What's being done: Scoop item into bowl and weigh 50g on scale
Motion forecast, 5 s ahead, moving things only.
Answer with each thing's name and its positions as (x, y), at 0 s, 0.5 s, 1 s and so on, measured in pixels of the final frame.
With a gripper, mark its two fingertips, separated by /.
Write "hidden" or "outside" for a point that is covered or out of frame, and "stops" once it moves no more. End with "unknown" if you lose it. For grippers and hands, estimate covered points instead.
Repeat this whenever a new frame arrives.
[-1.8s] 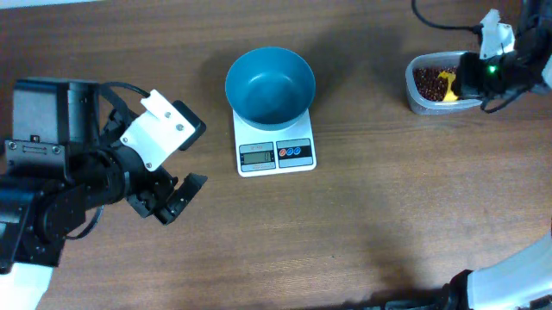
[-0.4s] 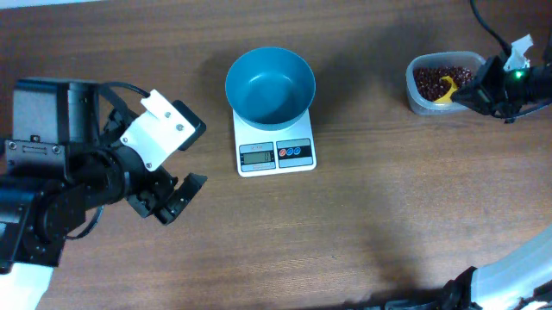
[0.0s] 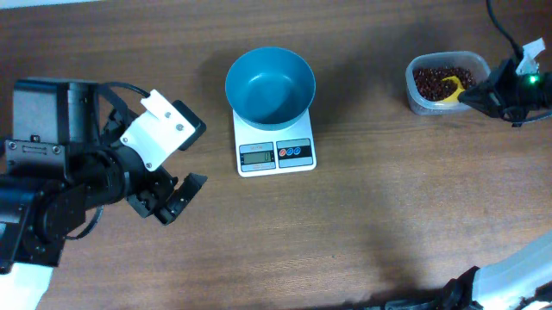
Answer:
yellow measuring scoop: (451, 90) (460, 84) (460, 85) (450, 77) (470, 76) (438, 55) (346, 45) (299, 55) (290, 57) (286, 57) (283, 57)
robot's right gripper: (460, 97)/(460, 97) (474, 90)/(474, 90) (473, 94)/(473, 94) (459, 83)/(459, 84) (488, 82)/(488, 82) (470, 64)/(470, 64) (362, 56)/(362, 56) (315, 63)/(315, 63) (297, 78)/(297, 78) (298, 69)/(298, 69) (299, 66)/(299, 66)

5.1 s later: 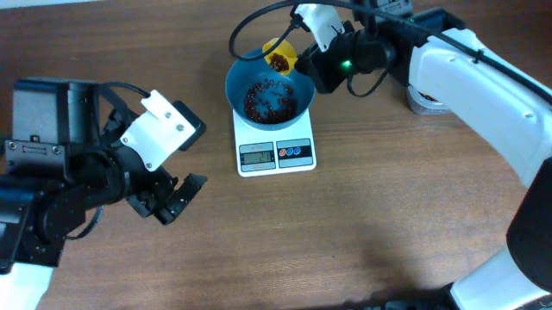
yellow measuring scoop: (282, 57) (278, 69) (279, 73) (283, 73) (279, 72) hidden hidden (442, 88) (454, 85) (446, 78) (452, 75)
robot's right gripper: (296, 65)/(296, 65) (289, 78)/(289, 78) (293, 80)/(293, 79) (298, 82)/(298, 82) (297, 74)/(298, 74) (450, 44)/(451, 44) (447, 80)/(447, 80) (428, 92)/(428, 92) (463, 89)/(463, 89) (456, 80)/(456, 80) (467, 77)/(467, 77)

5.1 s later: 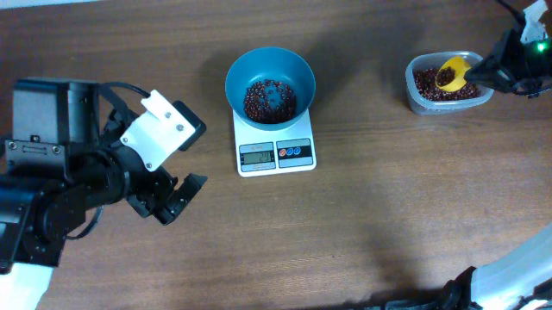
yellow measuring scoop: (455, 74) (387, 66) (319, 59) (280, 54) (286, 54) (285, 56) (279, 60) stops
robot's right gripper: (466, 76)/(467, 76) (469, 58)/(469, 58) (370, 33)/(370, 33) (287, 69)/(287, 69) (301, 60)/(302, 60) (300, 61)/(300, 61) (292, 67)/(292, 67) stops

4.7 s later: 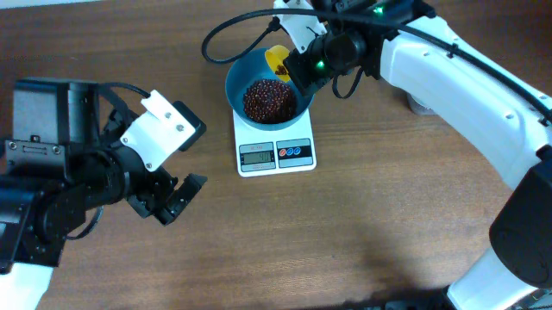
yellow measuring scoop: (279, 63) (279, 58) (279, 55) hidden hidden (480, 84) (475, 84) (474, 84) (458, 90) (454, 87) (457, 81)
robot's right gripper: (292, 71)/(293, 70) (293, 66)/(293, 65) (292, 64)/(292, 64) (287, 66)/(287, 66) (295, 36)/(295, 36) (488, 44)/(488, 44) (461, 77)/(462, 77) (468, 81)/(468, 81) (449, 90)/(449, 90) (453, 91)/(453, 91) (458, 78)/(458, 78)

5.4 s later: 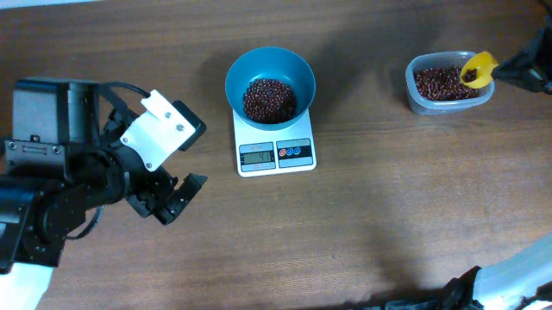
yellow measuring scoop: (480, 70) (355, 44) (297, 55) (286, 56) (282, 51) (279, 52) (276, 54) (296, 60) (351, 71) (406, 83) (429, 80)
robot's right gripper: (494, 71)/(494, 71) (368, 44)/(368, 44) (300, 66)/(300, 66) (300, 55)/(301, 55) (296, 59)/(296, 58) (291, 63)/(291, 63) (289, 62)/(289, 62) (297, 58)/(297, 58) (372, 42)/(372, 42) (449, 82)/(449, 82) (440, 85)/(440, 85)

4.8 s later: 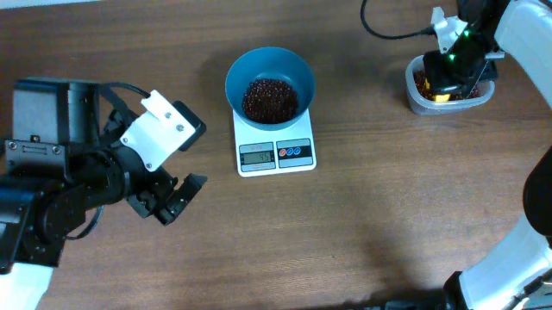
yellow measuring scoop: (439, 90) (415, 66) (395, 47) hidden hidden hidden hidden (448, 78) (422, 66) (379, 47) (336, 27)
robot's right gripper: (437, 89)/(438, 89) (458, 78)/(459, 78) (358, 45)/(358, 45) (288, 71)/(289, 71) (293, 64)/(293, 64) (427, 43)/(427, 43) (436, 85)/(436, 85) (438, 83)/(438, 83) (458, 71)/(458, 71) (459, 70)/(460, 70) (344, 34)/(344, 34)

